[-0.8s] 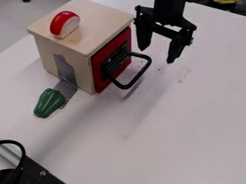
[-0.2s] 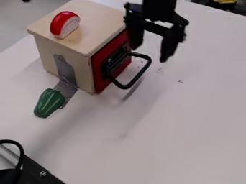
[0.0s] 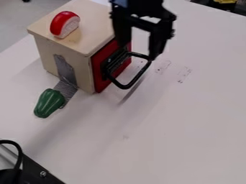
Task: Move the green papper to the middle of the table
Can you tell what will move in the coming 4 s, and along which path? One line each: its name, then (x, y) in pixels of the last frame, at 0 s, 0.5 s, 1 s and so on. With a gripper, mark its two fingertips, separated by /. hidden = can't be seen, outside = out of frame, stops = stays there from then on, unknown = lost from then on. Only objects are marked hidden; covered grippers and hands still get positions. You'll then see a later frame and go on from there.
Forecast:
green pepper: (49, 103) (49, 103) (49, 103) (49, 103) (49, 103) (52, 113) (82, 111) (142, 103) (179, 103)
black robot gripper: (123, 46)/(152, 60) (59, 67)/(87, 81) (33, 83)/(57, 94) (35, 94)/(60, 105) (36, 98)/(59, 109) (39, 109)/(63, 121) (69, 104)/(94, 119) (130, 96)/(154, 111) (167, 96)/(190, 111)

